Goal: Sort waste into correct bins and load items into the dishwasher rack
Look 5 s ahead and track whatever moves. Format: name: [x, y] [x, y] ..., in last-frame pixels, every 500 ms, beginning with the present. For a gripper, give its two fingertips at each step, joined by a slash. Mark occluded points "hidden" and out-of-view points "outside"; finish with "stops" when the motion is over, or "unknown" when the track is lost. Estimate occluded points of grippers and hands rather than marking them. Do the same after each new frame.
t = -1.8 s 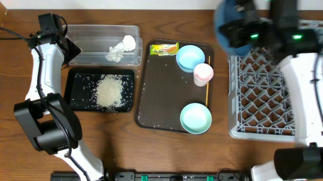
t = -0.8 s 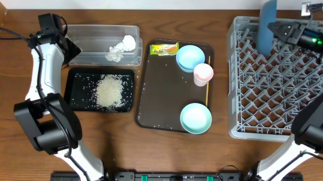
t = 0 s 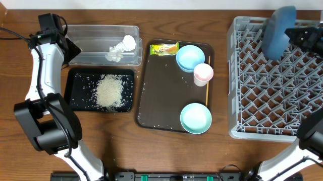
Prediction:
dark blue plate: [279, 33] [295, 42] [298, 47] stops
light blue bowl: [190, 58] [190, 58] [190, 58] [190, 58] [190, 58] hidden hidden hidden hidden hidden [255, 54]
right gripper: [285, 31]/[287, 34] [303, 49]/[305, 51] [297, 45]/[300, 42] [243, 47]/[247, 43] [178, 57]/[183, 55] [194, 47]/[199, 45] [209, 38]/[214, 35] [225, 30]/[229, 27] [235, 36]/[239, 35] [246, 42]/[249, 43] [256, 47]/[258, 50]

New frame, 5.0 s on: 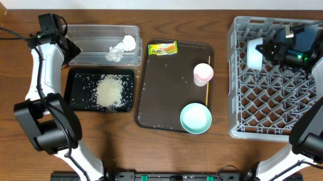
light blue bowl: [255, 54] [256, 56] [262, 63] [264, 60] [258, 54] [260, 54] [267, 59] [272, 68] [273, 70] [273, 70] [270, 70]
right gripper: [256, 47]/[258, 50] [257, 50]/[259, 53] [263, 55]/[265, 58] [265, 52]/[266, 55] [258, 48]/[260, 51] [257, 51]/[259, 54] [267, 58]/[270, 60] [283, 65]/[285, 67] [281, 64]/[284, 65] [275, 62]/[279, 61] [269, 62]/[273, 60]

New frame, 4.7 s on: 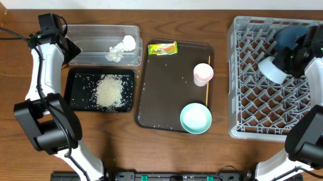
light blue bowl: [273, 70] [269, 71] [269, 71] [267, 75] hidden hidden [268, 75] stops
right gripper: [273, 61]/[277, 60] [266, 62]/[271, 59] [277, 60]/[281, 56] [272, 70]/[276, 67] [233, 67]/[234, 60] [196, 69]/[199, 59] [178, 81]/[188, 73] [182, 82]/[192, 74] [184, 82]/[198, 75] [187, 81]/[198, 75] [191, 79]/[198, 75]

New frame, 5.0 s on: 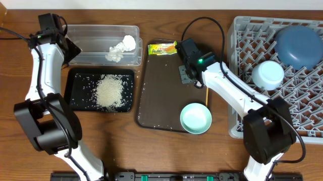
pink cup: [203, 74] hidden hidden [273, 52] [289, 65] [286, 64] [290, 67] [292, 69] [292, 70] stops
right gripper: [191, 79]/[198, 75] [207, 71]/[213, 67] [224, 63]/[229, 58] [275, 47]/[277, 51] [294, 63]/[296, 67] [293, 64]/[293, 68] [296, 70]/[298, 69] [302, 76]/[306, 70] [319, 75]/[322, 70] [285, 60]/[293, 53] [277, 61]/[287, 56]

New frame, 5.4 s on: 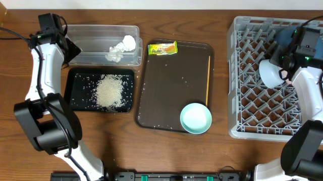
pink cup: [293, 73] [294, 77] [294, 77] [294, 77] [295, 77] [295, 77] [295, 79] stops
right gripper: [271, 61]/[283, 58] [274, 66]/[283, 64] [279, 68]/[286, 66] [284, 68]/[290, 67] [284, 67]/[290, 66] [282, 68]/[288, 67] [292, 70]/[298, 70] [284, 69]/[290, 68] [282, 73]/[288, 73] [283, 71]/[288, 72] [283, 69]/[289, 70]

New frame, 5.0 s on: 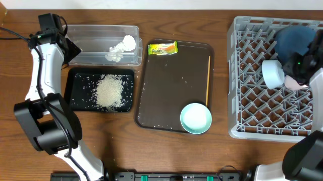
mint green bowl: [196, 118] [196, 118] [196, 118] [196, 118] [196, 118] [196, 118] [196, 118] [195, 109] [194, 99] [230, 75] [302, 40]
right gripper: [283, 69]/[289, 70] [274, 63]/[279, 65] [265, 64]/[270, 66] [233, 70]/[235, 67] [201, 75]/[201, 68] [182, 93]/[186, 85] [171, 120]/[184, 112] [170, 118]/[183, 111] [172, 108]/[181, 103] [210, 81]/[216, 77] [284, 38]/[288, 35]

